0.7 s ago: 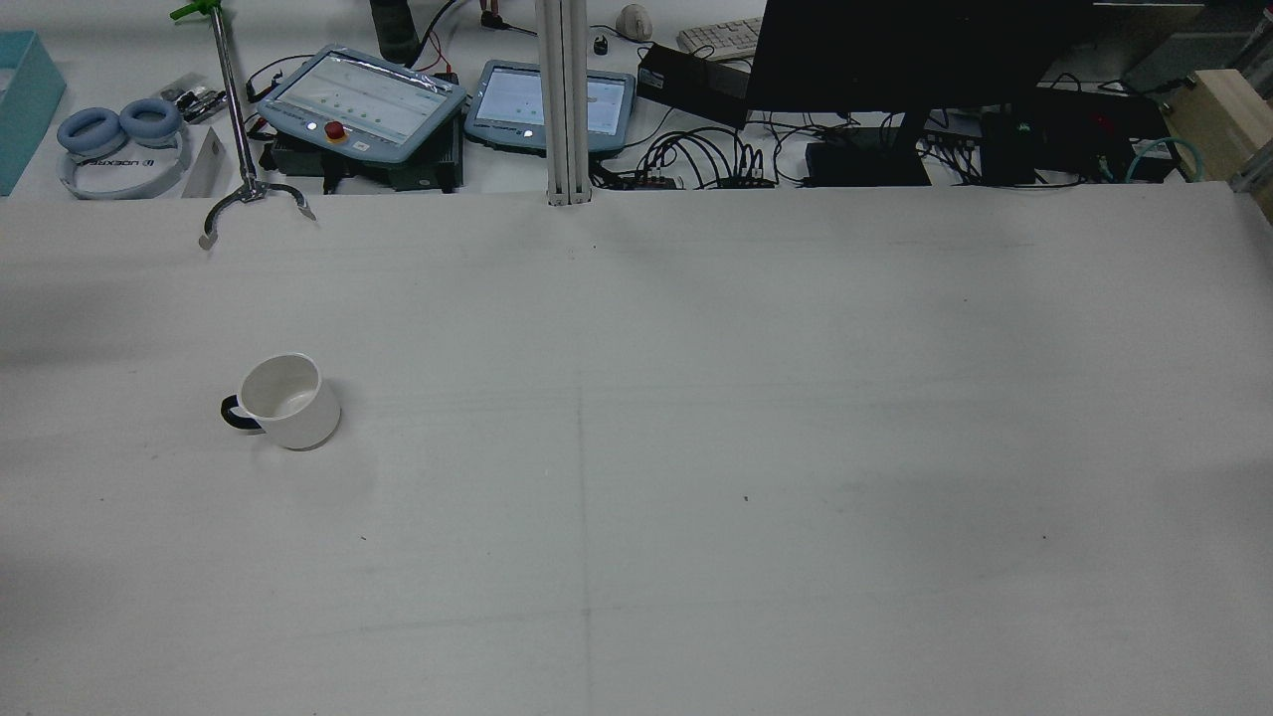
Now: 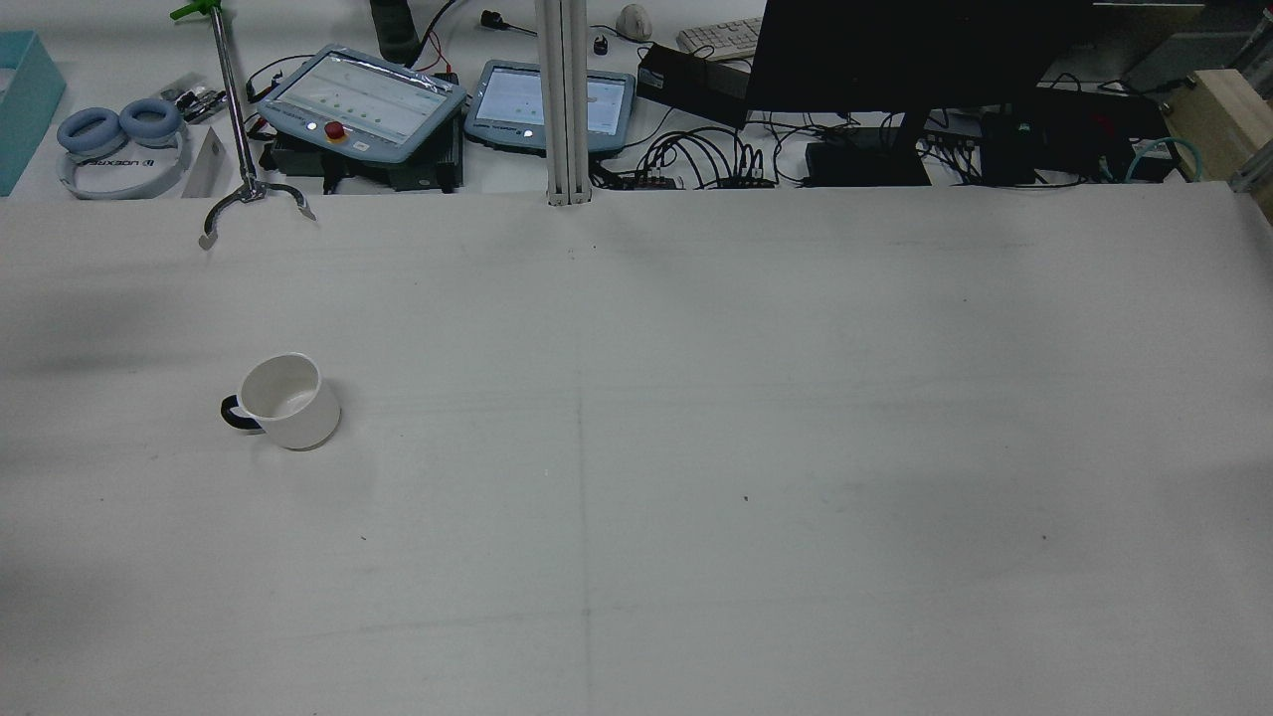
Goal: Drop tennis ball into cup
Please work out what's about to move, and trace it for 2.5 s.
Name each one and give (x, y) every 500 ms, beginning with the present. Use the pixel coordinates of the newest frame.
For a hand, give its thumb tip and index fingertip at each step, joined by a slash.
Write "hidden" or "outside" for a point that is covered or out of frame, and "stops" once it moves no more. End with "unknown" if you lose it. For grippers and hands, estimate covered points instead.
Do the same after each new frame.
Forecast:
yellow tennis ball: hidden (137, 189) (205, 241) (265, 299) (266, 308) (282, 364)
five-fingered robot hand: outside (191, 229)/(227, 141) (251, 280)/(292, 193) (303, 340)/(349, 253) (307, 343)/(348, 256) (289, 333)/(335, 247)

